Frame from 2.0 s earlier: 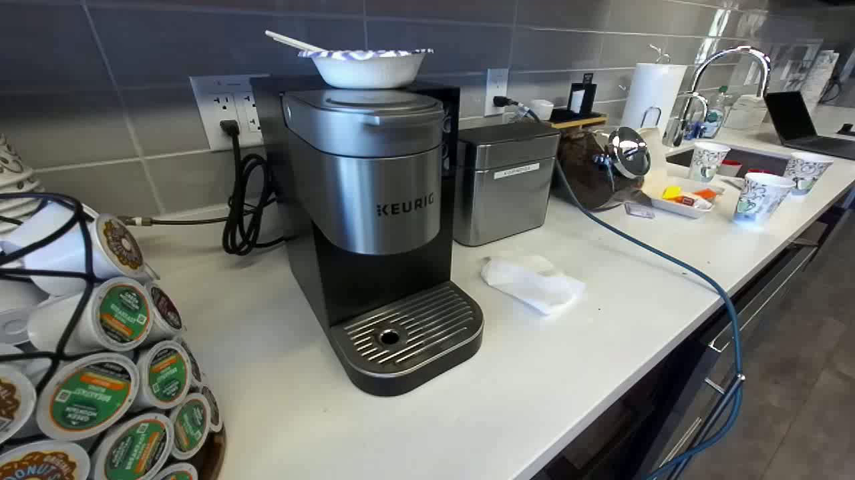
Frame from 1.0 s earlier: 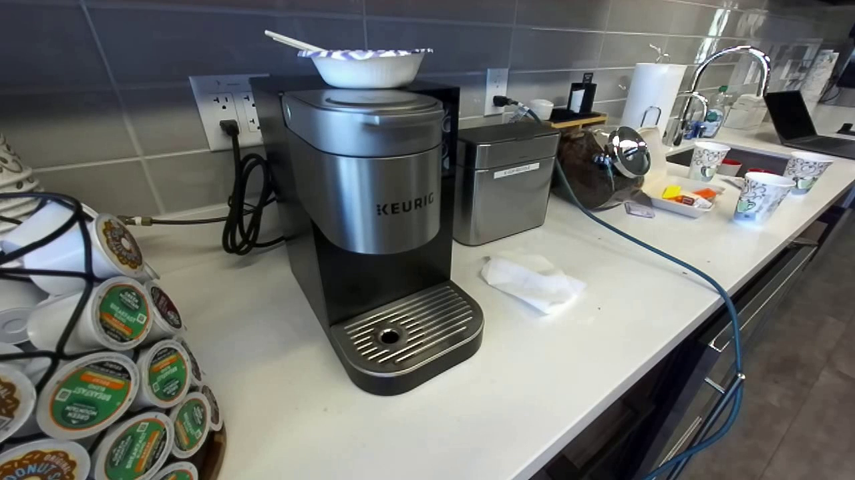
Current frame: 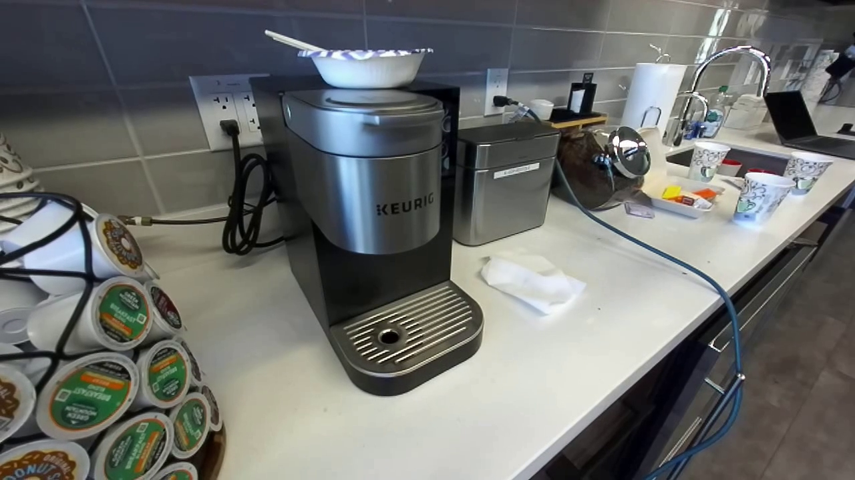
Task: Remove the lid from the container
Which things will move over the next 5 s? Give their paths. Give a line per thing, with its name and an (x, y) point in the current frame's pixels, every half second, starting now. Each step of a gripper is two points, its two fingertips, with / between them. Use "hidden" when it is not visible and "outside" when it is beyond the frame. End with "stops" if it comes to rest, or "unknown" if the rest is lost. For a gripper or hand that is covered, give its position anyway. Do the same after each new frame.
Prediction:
gripper: outside/(831, 76) (790, 88)/(764, 89) (771, 90)/(747, 88) (722, 97)/(705, 87) (685, 137)/(668, 126) (675, 139)/(656, 129) (670, 141)/(652, 132) (662, 145)/(640, 138) (654, 148)/(633, 141) (653, 153)/(632, 147) (641, 153)/(629, 150)

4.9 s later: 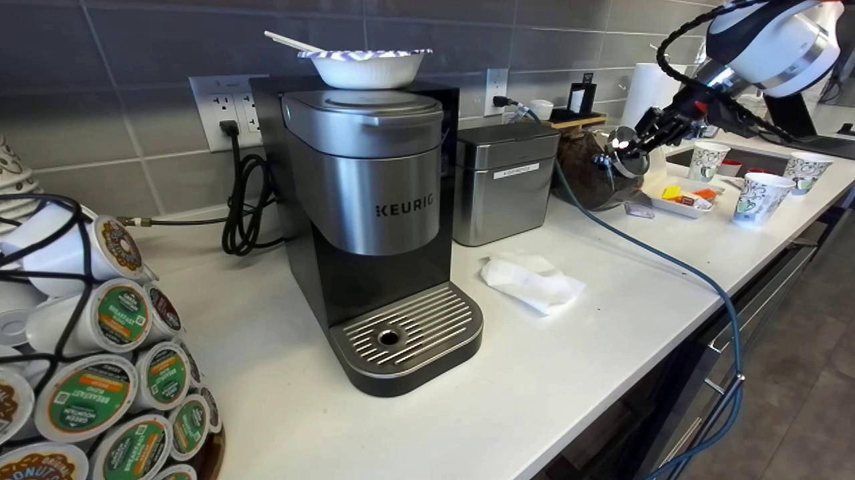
shiny metal jar lid: (629, 152) (629, 151) (635, 148) (647, 134) (683, 173) (714, 206) (709, 216) (701, 217) (698, 222) (694, 229) (689, 236)
gripper: (641, 153)/(629, 150) (641, 152)/(629, 149) (645, 146)/(632, 144) (658, 133)/(645, 130) (685, 172)/(673, 168) (731, 204)/(714, 203) (722, 211)/(704, 211) (713, 212)/(696, 212) (711, 218)/(694, 218) (707, 226)/(689, 226) (701, 229)/(684, 229)

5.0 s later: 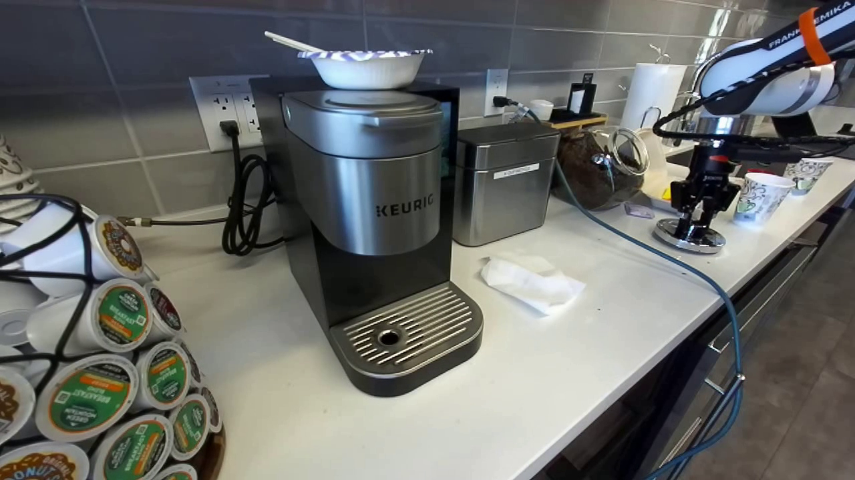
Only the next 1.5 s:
gripper: (701, 229)/(684, 229) (697, 230)/(679, 230) (701, 227)/(674, 227) (708, 214)/(672, 213)

